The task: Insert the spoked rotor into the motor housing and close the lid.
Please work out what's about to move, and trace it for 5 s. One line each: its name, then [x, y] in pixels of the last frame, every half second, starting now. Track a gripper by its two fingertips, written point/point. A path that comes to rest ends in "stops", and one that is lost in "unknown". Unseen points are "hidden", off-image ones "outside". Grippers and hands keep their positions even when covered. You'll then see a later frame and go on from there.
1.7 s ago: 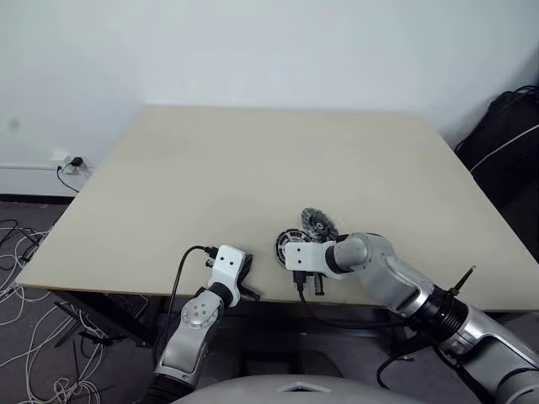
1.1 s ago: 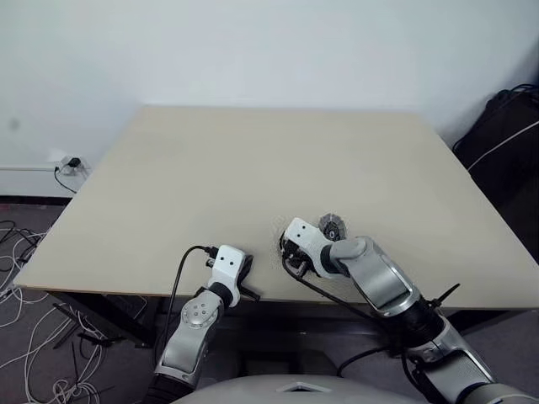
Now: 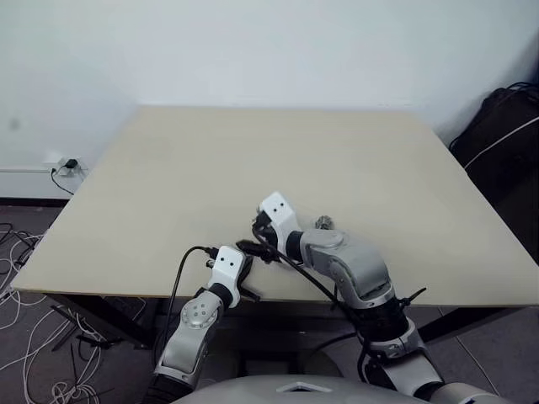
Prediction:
gray housing lid: [323, 235] [322, 236] [322, 237] [321, 235] [307, 235] [294, 240] [291, 244] stops
right gripper: [236, 243]/[273, 219] [307, 202]/[344, 195] [358, 184]/[398, 186] [333, 232]/[367, 223] [312, 246]/[340, 232] [296, 245]/[324, 232] [292, 248]/[320, 234] [291, 253]/[318, 235] [286, 251]/[312, 234] [277, 249]/[303, 230] [276, 248]/[298, 230]

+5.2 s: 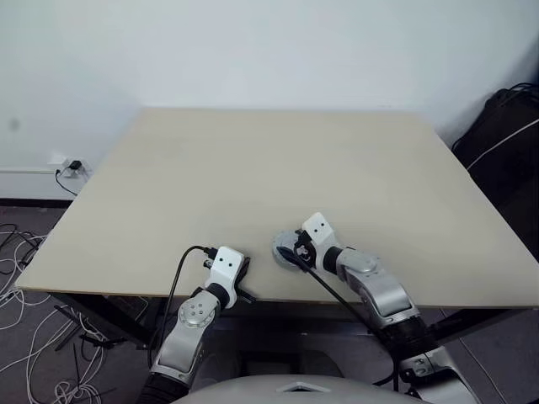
left gripper: [248, 257]/[250, 258] [248, 257]/[251, 258] [248, 257]/[251, 258] [248, 245]/[250, 246] [262, 229]/[263, 232] [272, 230]/[273, 233] [278, 236]/[278, 238] [284, 241]/[284, 243] stops
right gripper: [277, 247]/[297, 231] [276, 247]/[297, 230] [277, 247]/[297, 230] [277, 247]/[297, 231] [275, 247]/[296, 231] [275, 248]/[296, 231] [277, 248]/[298, 232] [278, 251]/[302, 233] [293, 264]/[318, 246] [313, 248]/[339, 245] [304, 243]/[322, 249]

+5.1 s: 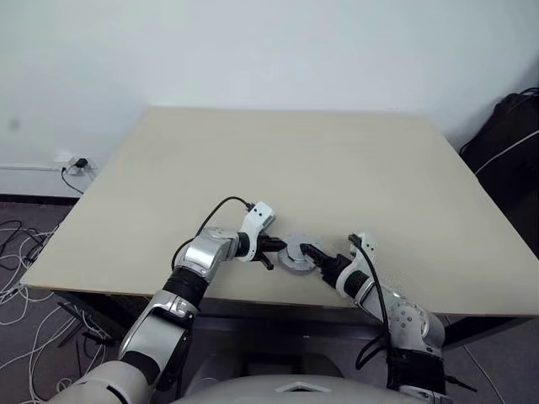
round motor housing: [300, 254] [296, 256] [289, 258] [285, 258] [286, 256] [287, 254] [287, 254] [291, 253] [301, 246] [286, 218] [279, 226]
gray housing lid: [300, 251] [296, 252] [289, 254] [285, 254] [286, 252] [287, 250] [287, 251] [291, 250] [301, 242] [286, 212] [279, 221]
left gripper: [286, 244]/[286, 246] [285, 244]/[285, 246] [279, 243]/[279, 245] [275, 243]/[275, 244] [276, 241]/[276, 242] [275, 242]/[275, 243] [275, 245]/[275, 247] [277, 239]/[276, 242] [240, 221]/[240, 225] [243, 231]/[242, 239] [252, 229]/[249, 245]
right gripper: [300, 245]/[316, 251] [302, 246]/[307, 260] [294, 252]/[297, 265] [284, 250]/[289, 264] [277, 247]/[282, 263] [283, 247]/[287, 262] [284, 249]/[287, 263] [285, 248]/[289, 262] [296, 240]/[300, 254] [286, 214]/[289, 233] [278, 223]/[282, 241]

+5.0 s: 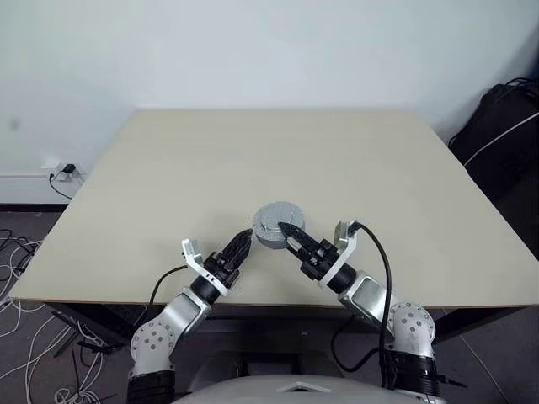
round motor housing: [279, 226] [275, 237] [268, 245] [266, 250] [268, 252] [269, 254] [252, 232] [235, 210] [223, 197] [220, 205] [214, 213]
gray housing lid: [279, 221] [275, 231] [268, 240] [266, 246] [268, 248] [269, 251] [252, 229] [235, 207] [223, 194] [220, 202] [214, 210]
left gripper: [252, 229]/[249, 245] [255, 226]/[255, 253] [262, 228]/[260, 257] [264, 230]/[261, 257] [264, 233]/[261, 257] [264, 237]/[261, 258] [247, 218]/[246, 237] [231, 198]/[231, 215] [220, 185]/[220, 203] [216, 190]/[216, 210] [204, 204]/[212, 224]
right gripper: [278, 223]/[282, 241] [272, 234]/[277, 251] [266, 243]/[271, 258] [264, 247]/[271, 262] [265, 248]/[272, 263] [271, 247]/[279, 265] [277, 250]/[293, 254] [283, 253]/[308, 243] [288, 254]/[318, 238] stops

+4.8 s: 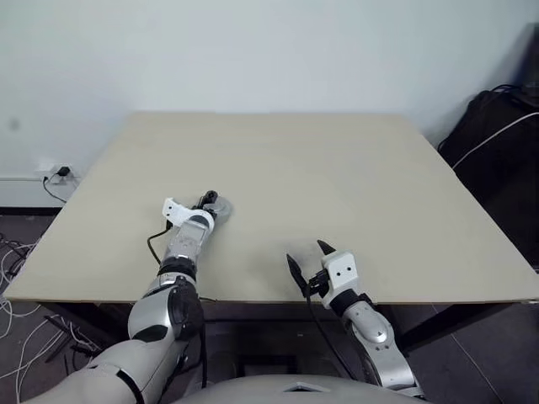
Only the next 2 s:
left gripper: [213, 191]/[211, 216] [191, 224]/[213, 235] [179, 241]/[214, 242] [184, 235]/[218, 236] [192, 235]/[224, 237]
right gripper: [286, 253]/[318, 240] [294, 251]/[326, 242] [316, 252]/[351, 250] [343, 255]/[381, 260] [343, 252]/[382, 259]

